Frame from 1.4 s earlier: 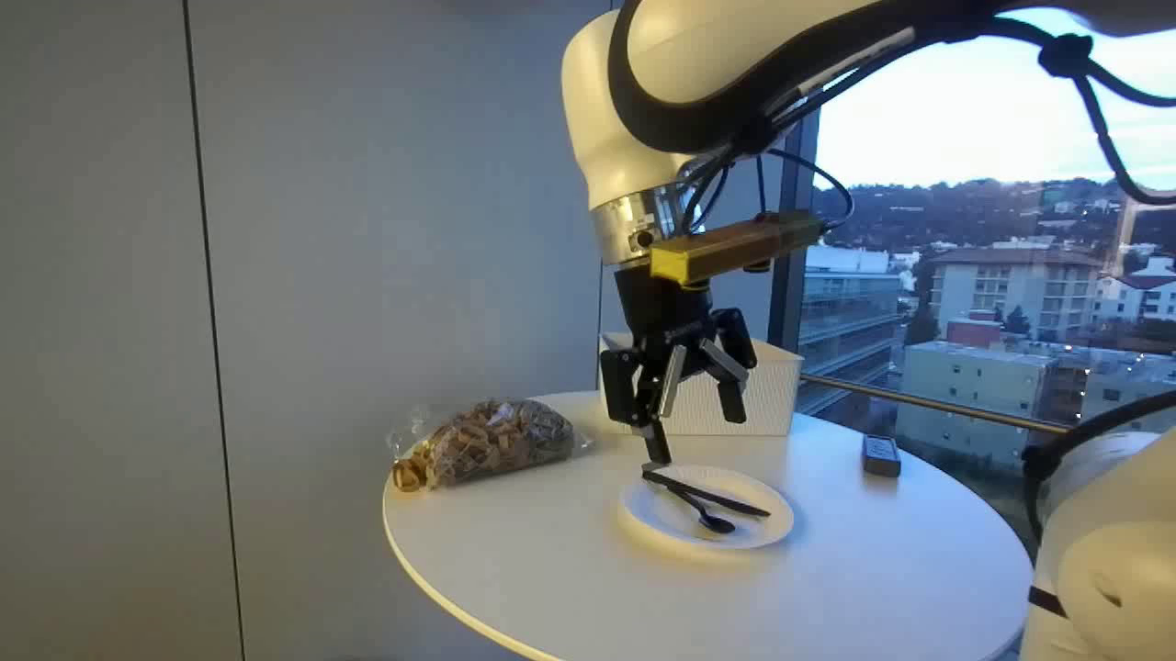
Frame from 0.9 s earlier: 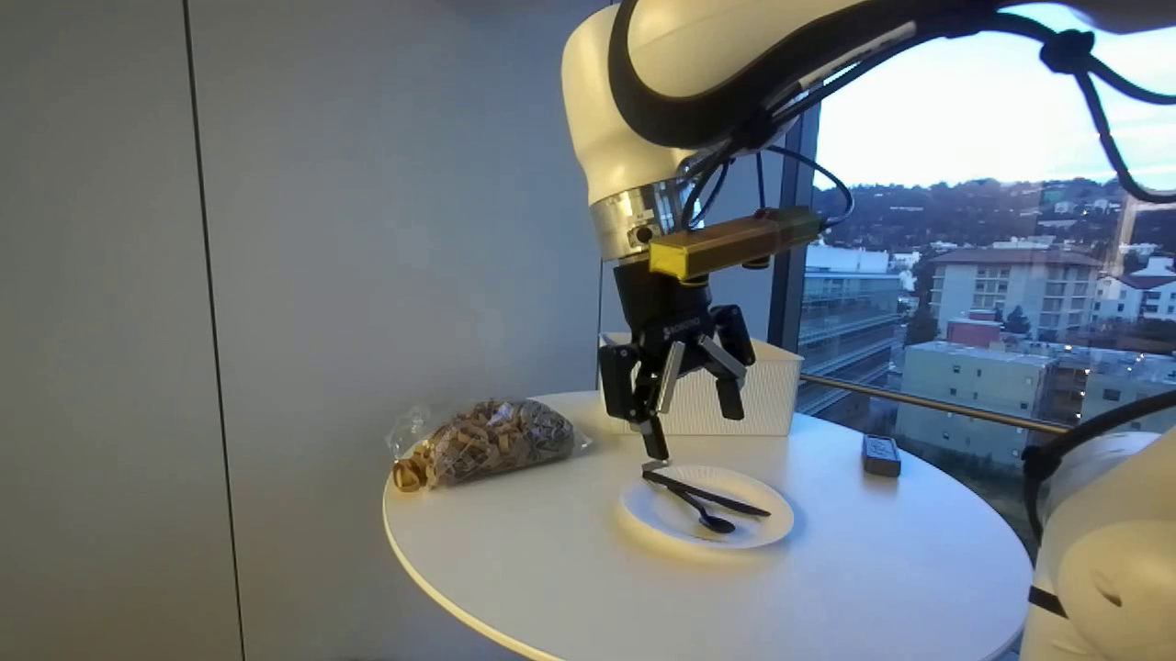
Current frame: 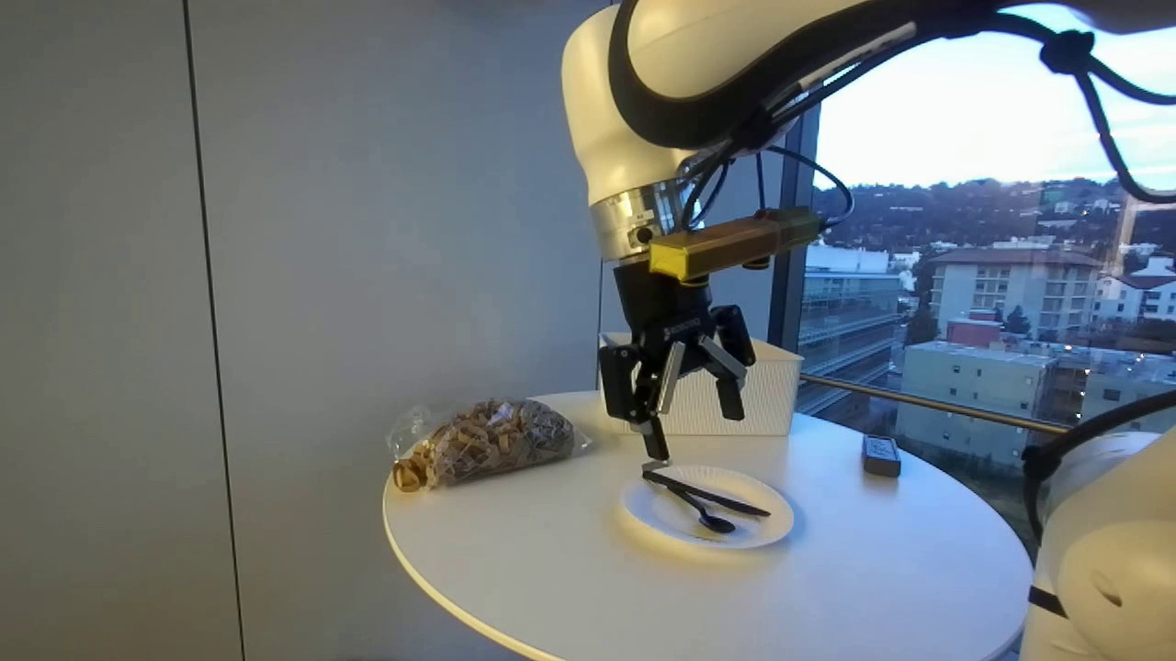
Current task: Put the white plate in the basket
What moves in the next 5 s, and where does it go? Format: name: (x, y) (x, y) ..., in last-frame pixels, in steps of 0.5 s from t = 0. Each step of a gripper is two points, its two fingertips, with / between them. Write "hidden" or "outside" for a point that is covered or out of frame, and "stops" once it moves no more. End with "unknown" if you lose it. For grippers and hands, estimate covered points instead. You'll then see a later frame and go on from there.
gripper: (731, 416)/(662, 453) (744, 418)/(668, 436) (775, 478)/(697, 476) (772, 447)/(698, 430) (788, 434)/(721, 406) (784, 428)/(722, 394) (798, 440)/(736, 407) (806, 480)/(749, 448) (769, 511)/(720, 473) (743, 499)/(713, 472) (731, 493)/(726, 489)

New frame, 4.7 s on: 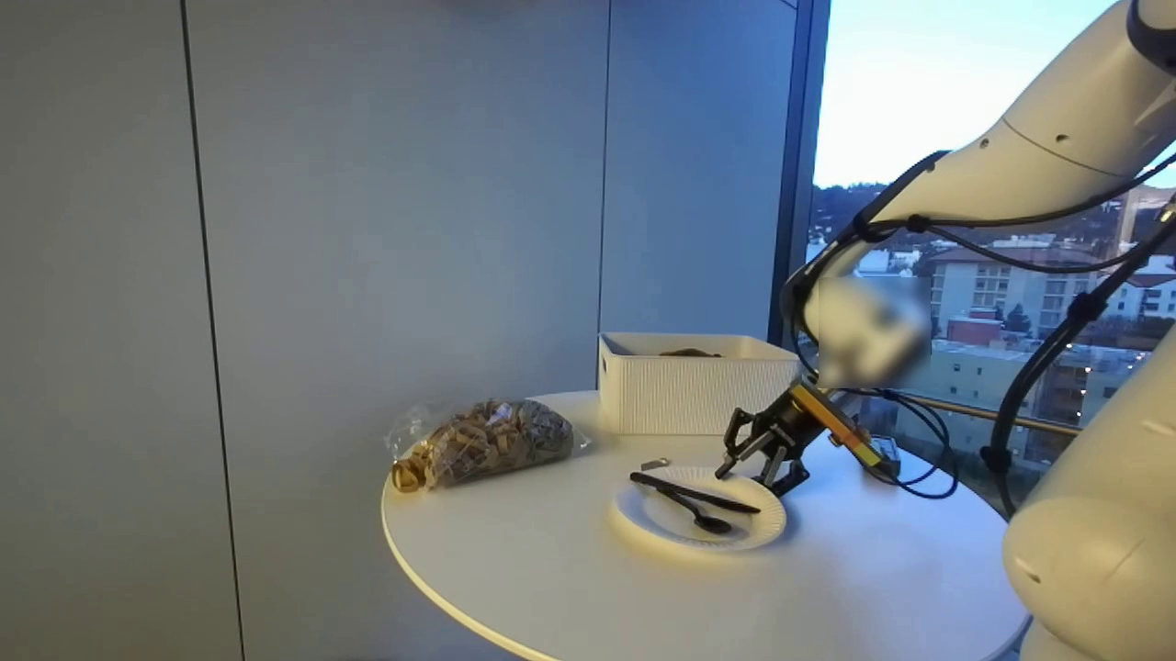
white paper plate: (698, 510) (691, 485) (673, 472) (681, 451) (702, 417) (731, 362) (735, 331) (744, 323) (766, 319) (758, 314) (751, 331)
black plastic knife: (696, 494) (688, 475) (679, 466) (688, 445) hidden hidden (737, 319) hidden hidden hidden hidden
black plastic spoon: (691, 509) (670, 478) (648, 461) (662, 445) hidden hidden hidden hidden hidden hidden hidden
gripper: (736, 496)/(718, 479) (725, 493)/(722, 490) (713, 486)/(710, 482) (728, 458)/(725, 455) (755, 413)/(752, 410) (789, 365)/(786, 361) (808, 325)/(806, 321) (791, 349)/(788, 345) (827, 318)/(825, 315) (814, 302)/(811, 299) (803, 304)/(793, 294)

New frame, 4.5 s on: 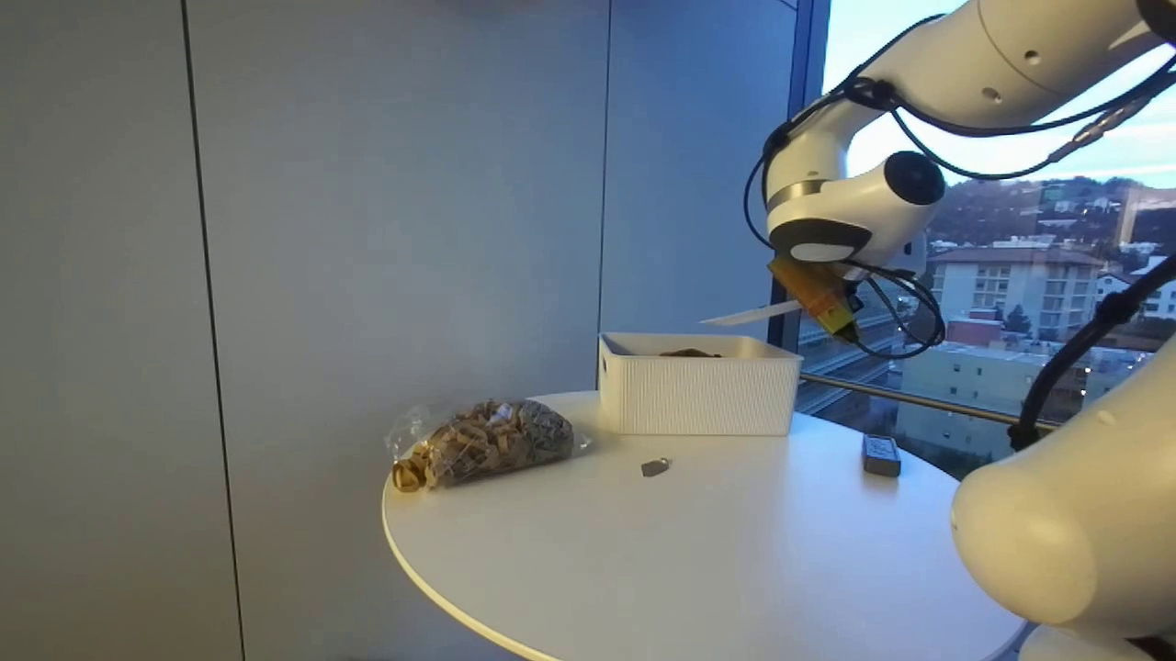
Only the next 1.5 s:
white paper plate: (757, 314) (750, 333) (743, 351) (739, 364)
gripper: (812, 303)/(809, 300) (804, 303)/(793, 292) (815, 335)/(781, 305) (837, 357)/(792, 324)

